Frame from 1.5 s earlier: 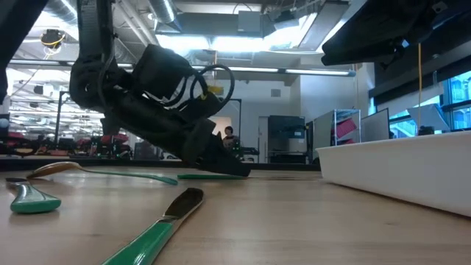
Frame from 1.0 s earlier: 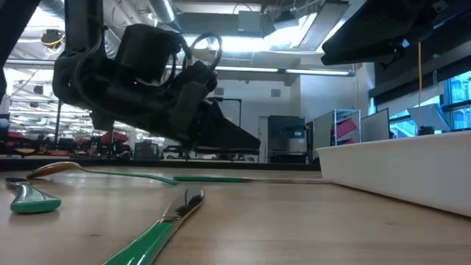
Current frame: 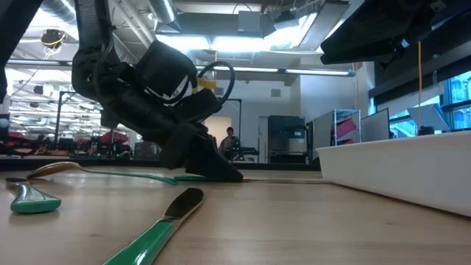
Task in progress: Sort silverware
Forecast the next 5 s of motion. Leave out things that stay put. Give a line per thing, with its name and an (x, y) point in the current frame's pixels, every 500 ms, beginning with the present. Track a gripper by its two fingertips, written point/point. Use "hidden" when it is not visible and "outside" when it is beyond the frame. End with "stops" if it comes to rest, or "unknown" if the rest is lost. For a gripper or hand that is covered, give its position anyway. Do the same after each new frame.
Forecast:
green-handled gold knife: (252, 180) (242, 176) (232, 172) (230, 170) (231, 168) (233, 167) (237, 169) (241, 169) (240, 163) (235, 157) (236, 166)
robot's left gripper: (227, 198)/(227, 200) (219, 193)/(220, 193) (219, 175)/(219, 174) (224, 165)/(224, 164) (223, 165)/(224, 165) (223, 166)/(223, 166) (223, 167)/(223, 166) (226, 157)/(228, 153) (207, 168)/(205, 173) (204, 172)/(204, 172) (202, 173)/(202, 173)
robot's right gripper: (319, 51)/(319, 62) (319, 51)/(320, 63) (320, 53)/(321, 64) (320, 52)/(320, 64) (283, 92)/(285, 100) (264, 156)/(261, 155) (257, 178)/(255, 174) (259, 178)/(259, 178) (252, 161)/(252, 161) stops

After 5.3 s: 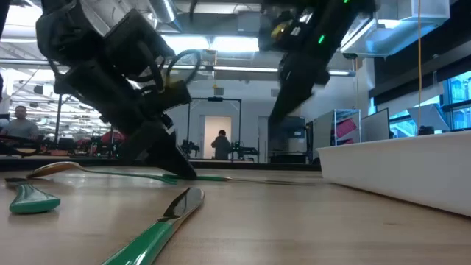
green-handled gold knife: (237, 180) (237, 180) (237, 180) (229, 179) (218, 180) (207, 180) (194, 180) (184, 180) (181, 181) stops
green-handled gold spoon: (99, 172) (99, 172) (99, 172) (99, 172) (99, 172) (98, 172) (94, 173) (91, 173) (86, 172) (75, 172) (71, 172)
robot's left gripper: (194, 176)/(194, 176) (206, 162)/(206, 162) (207, 170)/(205, 174) (189, 195)/(188, 196) (179, 194)/(179, 195) (174, 193)/(174, 193) (175, 181)/(175, 181) (173, 179)/(170, 186) (155, 200)/(154, 201) (153, 184)/(153, 184) (160, 172)/(159, 175)
robot's right gripper: (268, 125)/(268, 123) (313, 53)/(309, 55) (282, 60)/(282, 68) (270, 71)/(268, 80) (240, 152)/(243, 153) (250, 190)/(248, 186) (253, 206)/(253, 205) (224, 193)/(223, 193) (213, 150)/(213, 150) (242, 153)/(243, 166) (238, 179)/(240, 187)

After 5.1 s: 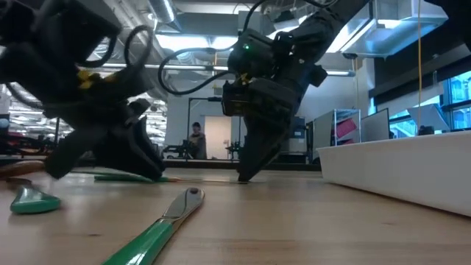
green-handled gold knife: (177, 180) (177, 180) (174, 180) (169, 180) (169, 180) (183, 180) (191, 177) (184, 175) (175, 175) stops
robot's left gripper: (162, 170)/(160, 176) (146, 197)/(144, 199) (145, 185)/(145, 185) (148, 171)/(148, 172) (162, 163)/(162, 163) (192, 199)/(192, 199) (195, 203)/(195, 203) (187, 190)/(187, 190) (155, 165)/(147, 171) (146, 159)/(136, 165) (129, 186)/(123, 188)
robot's right gripper: (239, 180)/(240, 188) (231, 187)/(229, 186) (227, 187)/(228, 179) (227, 181)/(230, 187) (228, 202)/(232, 208) (215, 189)/(219, 202) (205, 199)/(210, 208) (221, 216)/(221, 216) (220, 213)/(220, 213) (218, 210)/(218, 210) (216, 203)/(217, 203)

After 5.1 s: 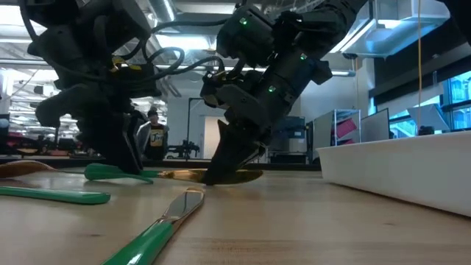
green-handled gold knife: (173, 174) (170, 175) (178, 164) (203, 136) (227, 109) hidden hidden hidden hidden hidden (465, 57)
robot's left gripper: (128, 186)/(125, 188) (127, 182)/(127, 183) (125, 182)/(125, 182) (149, 172)/(149, 172) (199, 127)/(199, 127) (233, 2)/(233, 2) outside outside outside (236, 12)/outside (232, 49)/(225, 41)
robot's right gripper: (215, 192)/(215, 192) (214, 183)/(214, 182) (219, 174)/(224, 173) (281, 72)/(285, 71) (342, 63)/(345, 70) (303, 28)/(314, 51) outside outside outside outside outside

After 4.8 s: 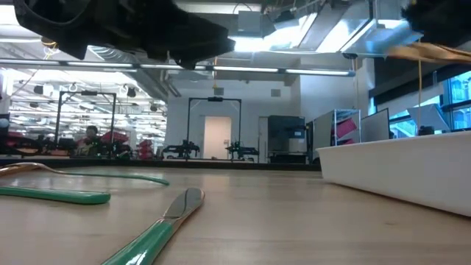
green-handled gold spoon: (77, 174) (77, 174) (77, 174) (77, 174) (77, 174) (77, 174) (84, 173) (101, 172) (114, 173) (118, 172) (114, 172)
robot's left gripper: (234, 44)/(227, 34) (230, 56)/(223, 50) (229, 59)/(221, 53) (227, 62)/(220, 53) (136, 117)/(118, 116) (39, 132)/(27, 137) (29, 158)/(5, 171) (34, 180)/(11, 192) (28, 177)/(27, 177) (78, 154)/(77, 154) (110, 163)/(112, 161)
robot's right gripper: outside outside outside outside (331, 43)/(331, 53) (284, 87)/(286, 91) (280, 79)/(282, 83) (279, 75)/(282, 83) (277, 90)/(274, 96) (229, 105)/(231, 98) (245, 126)/(246, 119)

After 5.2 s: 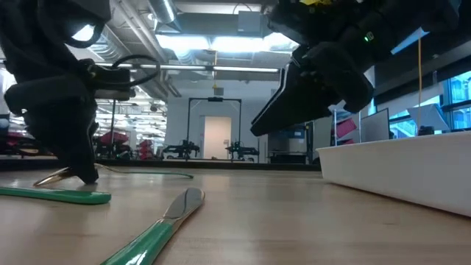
green-handled gold spoon: (112, 172) (100, 173) (112, 172) (143, 169) (229, 122) (378, 74) (457, 115) (460, 132) (441, 134) hidden hidden
robot's left gripper: (95, 177)/(93, 179) (89, 177)/(85, 179) (81, 171)/(80, 171) (91, 167)/(91, 167) (125, 128)/(119, 128) (144, 86)/(153, 86) (139, 98)/(148, 98) (139, 98)/(147, 100) (139, 98)/(146, 101) (138, 98)/(146, 101) (55, 159)/(1, 165)
robot's right gripper: (250, 132)/(252, 126) (202, 120)/(211, 120) (146, 160)/(153, 153) (166, 189)/(167, 189) (280, 142)/(280, 142) outside outside outside outside outside outside

